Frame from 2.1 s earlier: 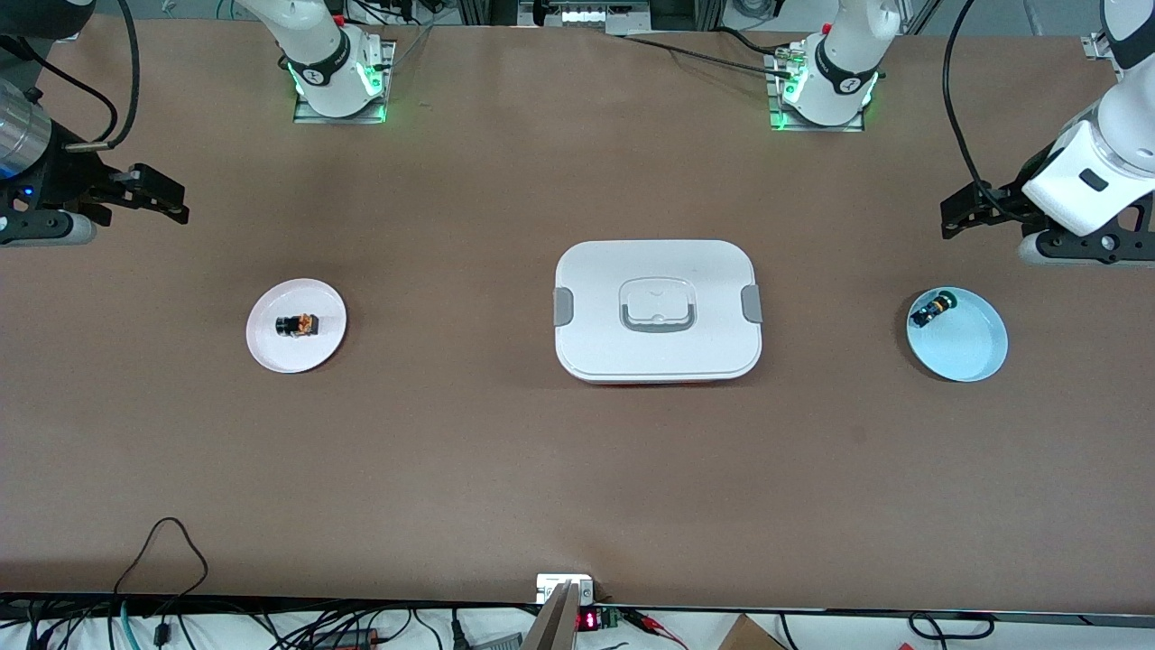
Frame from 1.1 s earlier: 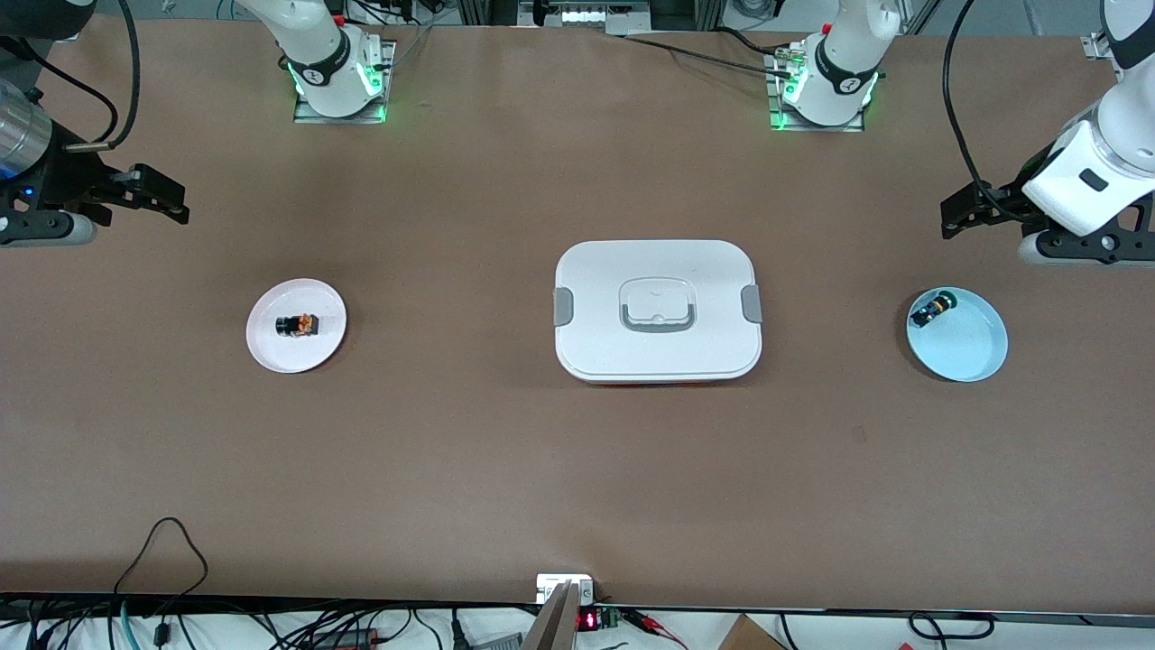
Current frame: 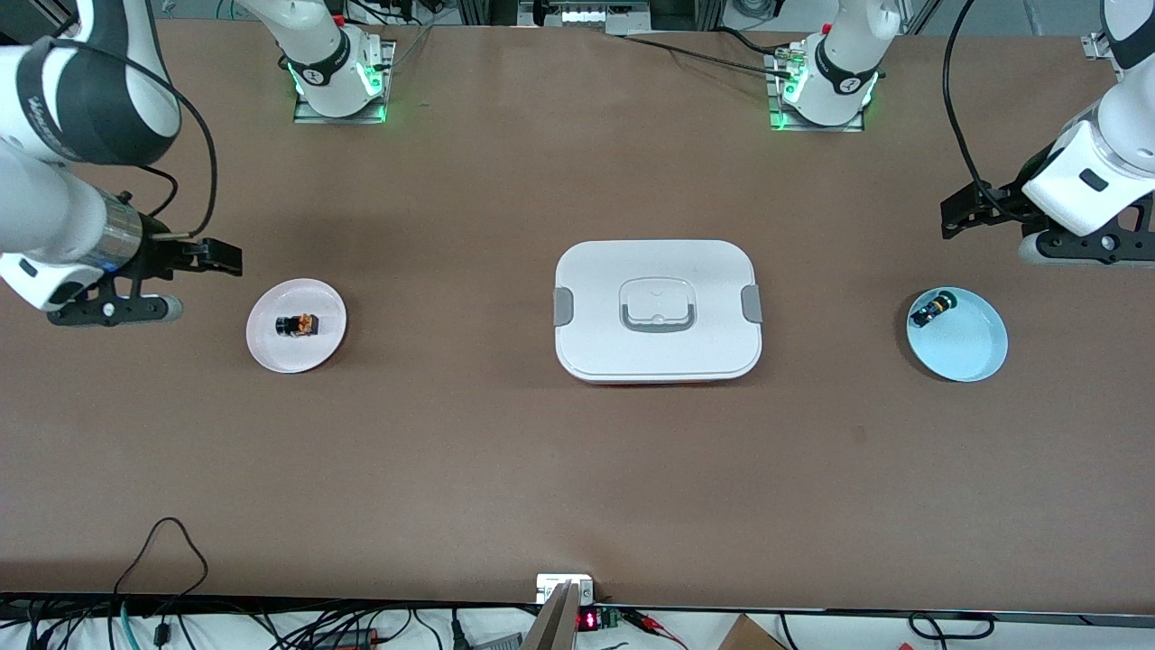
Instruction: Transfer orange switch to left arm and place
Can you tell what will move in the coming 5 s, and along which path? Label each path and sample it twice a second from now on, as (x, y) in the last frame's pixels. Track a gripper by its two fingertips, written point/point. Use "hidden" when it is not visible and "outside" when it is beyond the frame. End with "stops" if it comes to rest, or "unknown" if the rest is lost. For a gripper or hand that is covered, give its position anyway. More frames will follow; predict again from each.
robot's right gripper: (173, 274)/(236, 271) (211, 309)/(268, 305) (240, 316)/(291, 313) (250, 319)/(299, 317) (261, 325)/(309, 324) (266, 325)/(313, 324) (269, 323)/(315, 322) (274, 323)/(320, 322) (282, 324)/(316, 323) (279, 324)/(314, 320) (268, 320)/(305, 314)

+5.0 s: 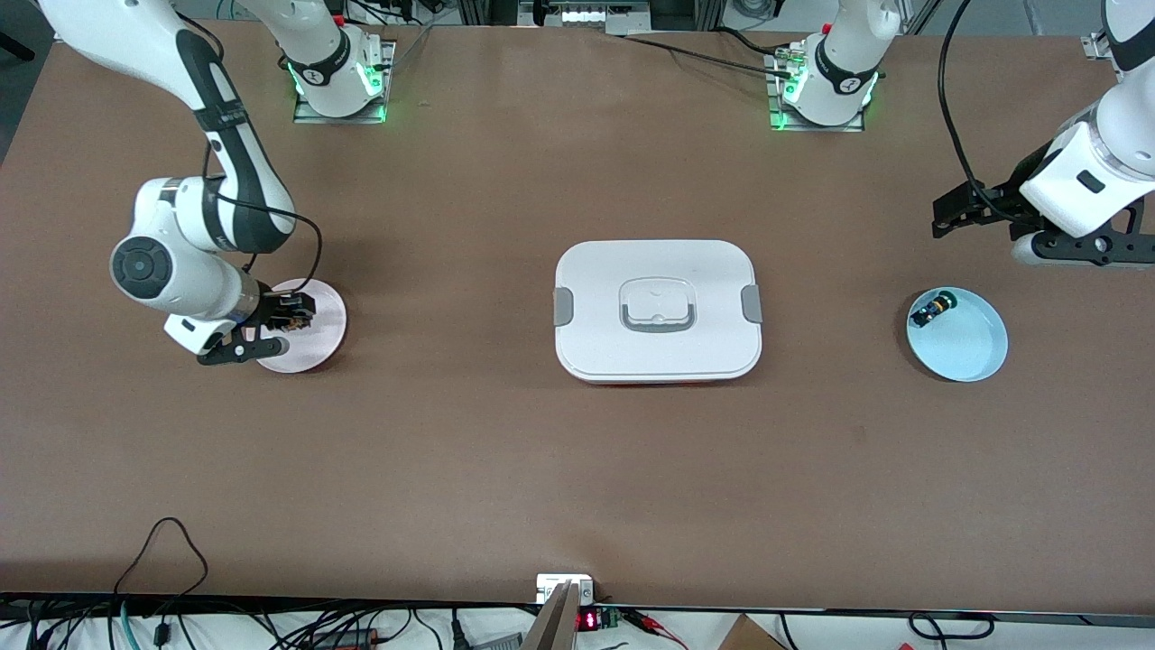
orange and black switch: (292, 318) (279, 319) (322, 301) (370, 281) (418, 261) (468, 235) (484, 223) (490, 218) (494, 218) stops
robot's left gripper: (935, 231)/(1006, 234) (908, 220)/(973, 227) (842, 213)/(893, 224) (743, 194)/(766, 208) (641, 199)/(648, 203) (536, 211)/(545, 206) (530, 231)/(538, 223) (509, 211)/(517, 206) (491, 199)/(503, 200) (483, 203)/(490, 206) (484, 204)/(490, 207)
robot's right gripper: (269, 320)/(306, 315) (251, 327)/(290, 315) (277, 329)/(310, 307) (341, 324)/(365, 284) (419, 288)/(422, 232) (488, 258)/(480, 201) (499, 249)/(489, 192) (501, 247)/(491, 191) (505, 245)/(495, 189) stops

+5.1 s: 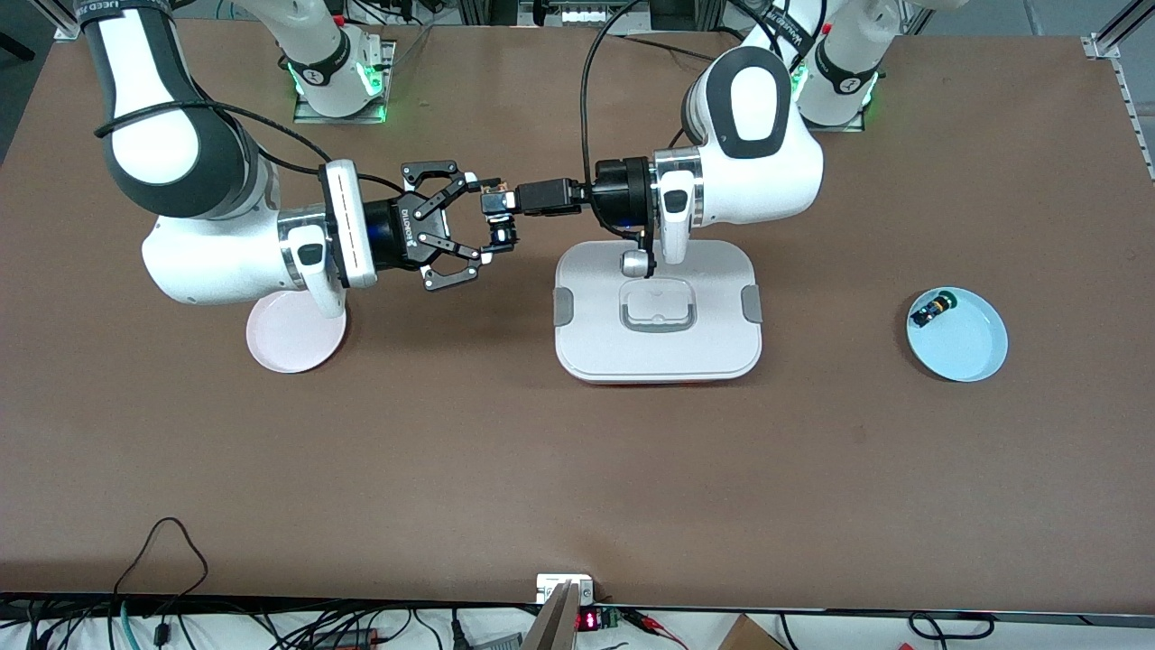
orange and black switch: (500, 218) (504, 219) (516, 228) (571, 239) hidden hidden hidden hidden hidden hidden hidden
robot's left gripper: (484, 204)/(490, 207) (486, 209)/(493, 211) (499, 216)/(508, 222) (560, 222)/(576, 234) (642, 253)/(663, 267) (715, 273)/(734, 289) (803, 309)/(817, 330) (909, 326)/(918, 349) (977, 343)/(983, 365) (984, 357)/(989, 377) (975, 353)/(979, 373)
robot's right gripper: (511, 242)/(500, 187) (497, 262)/(485, 188) (465, 280)/(456, 206) (405, 291)/(400, 220) (375, 283)/(381, 226) (324, 271)/(356, 239) (249, 271)/(305, 261) (152, 275)/(223, 267) (90, 267)/(164, 266) (141, 276)/(207, 273) (119, 258)/(188, 256)

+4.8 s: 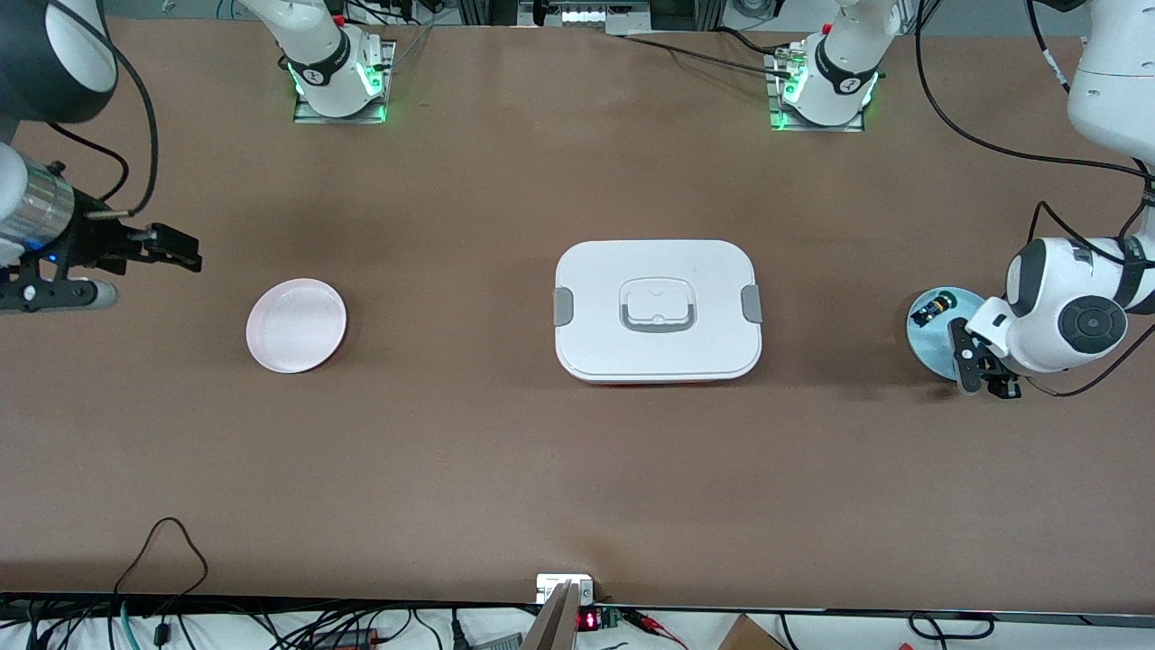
robot's left gripper: (978, 355)/(982, 376) (970, 351)/(974, 371) (970, 341)/(976, 376) (987, 321)/(997, 372) (1005, 279)/(1031, 334) (951, 251)/(1008, 287) (948, 267)/(1020, 273) (952, 237)/(1022, 240) (943, 230)/(1013, 233) stops

